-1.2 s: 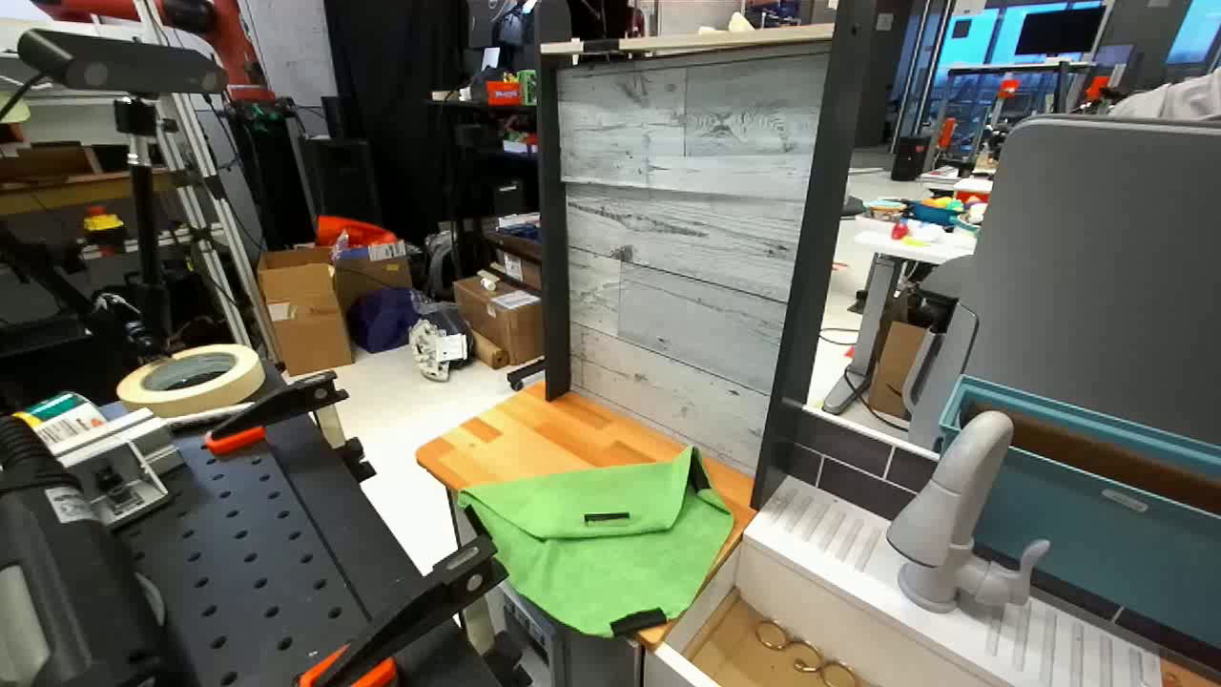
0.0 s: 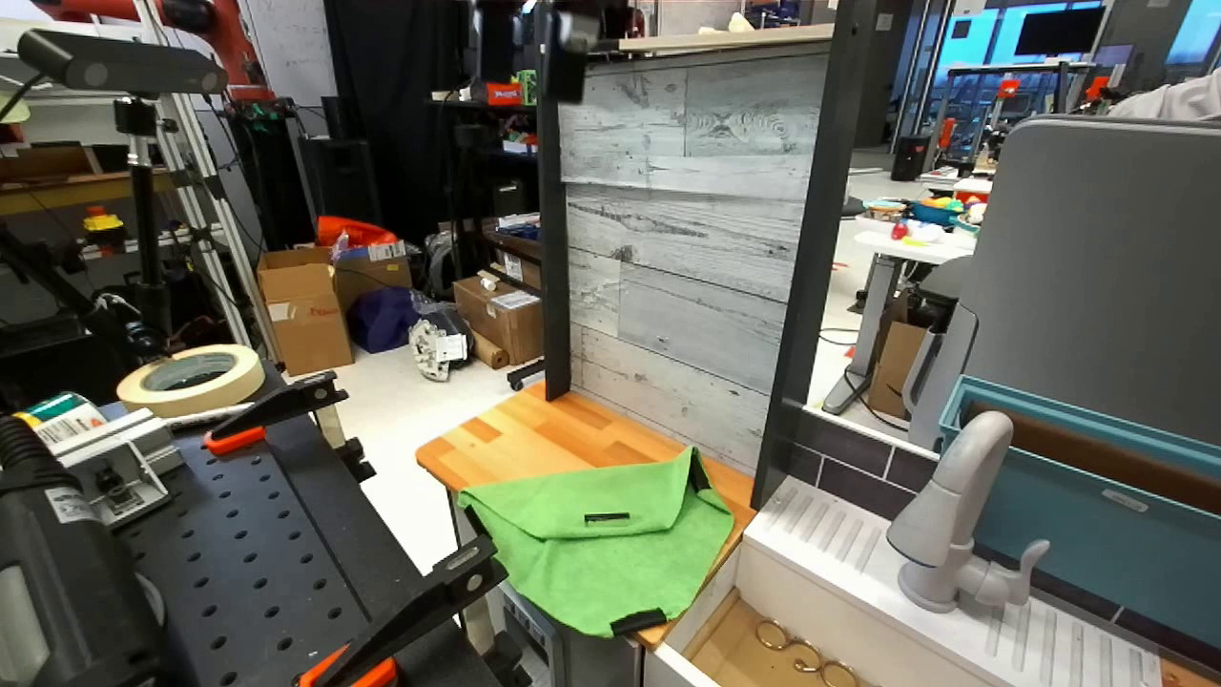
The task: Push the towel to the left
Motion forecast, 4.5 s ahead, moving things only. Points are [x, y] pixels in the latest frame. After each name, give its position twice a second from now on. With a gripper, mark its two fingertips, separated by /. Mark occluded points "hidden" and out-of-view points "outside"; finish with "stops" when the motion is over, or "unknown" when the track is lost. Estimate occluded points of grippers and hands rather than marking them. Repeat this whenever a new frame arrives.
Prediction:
green towel: [601, 536] [601, 536] [601, 536] [601, 536] [601, 536] [601, 536] [598, 535] [587, 526] [554, 486] [540, 469]
gripper: [562, 99]/[499, 85] [600, 342]/[547, 300] [608, 488]/[562, 434] [647, 556]/[603, 500] [655, 557]/[611, 501] [664, 531]/[621, 481] [647, 546]/[607, 499] [633, 536]/[593, 494] [591, 484]/[551, 452] [569, 466]/[528, 439]

